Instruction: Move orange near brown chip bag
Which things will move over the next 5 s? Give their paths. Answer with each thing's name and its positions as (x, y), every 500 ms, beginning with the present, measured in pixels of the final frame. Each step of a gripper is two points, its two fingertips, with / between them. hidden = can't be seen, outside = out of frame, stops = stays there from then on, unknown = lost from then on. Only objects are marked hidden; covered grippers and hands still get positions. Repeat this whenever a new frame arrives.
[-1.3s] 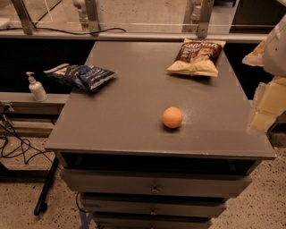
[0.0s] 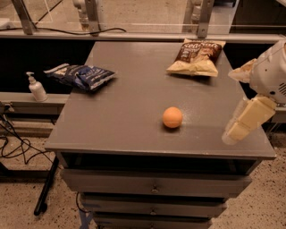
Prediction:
orange: (172, 118) (172, 118) (172, 118) (172, 118) (172, 118) (172, 118) (172, 118) (181, 102) (184, 97) (192, 85) (199, 76)
robot gripper: (226, 140)/(230, 74) (206, 138)/(215, 78) (187, 140)/(200, 82) (175, 142)/(190, 88) (168, 143)/(184, 93) (165, 133)/(177, 103) (165, 126)/(174, 108) (173, 111)/(183, 93) (176, 106)/(185, 88) (183, 93)/(194, 76) (191, 84)/(202, 68)

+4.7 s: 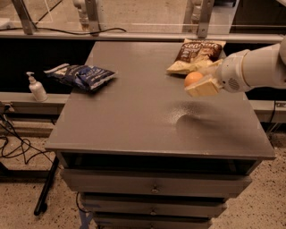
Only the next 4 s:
orange: (194, 81) (201, 77) (204, 76) (205, 74) (205, 71) (206, 71) (206, 74) stops
robot gripper: (186, 89)/(197, 72) (193, 84)/(204, 68) (196, 83)/(207, 67) (197, 80)/(208, 65) (198, 77)/(208, 62) (197, 79)/(212, 59) (193, 89)/(223, 53) (205, 84)/(237, 45) (226, 76)/(260, 32)

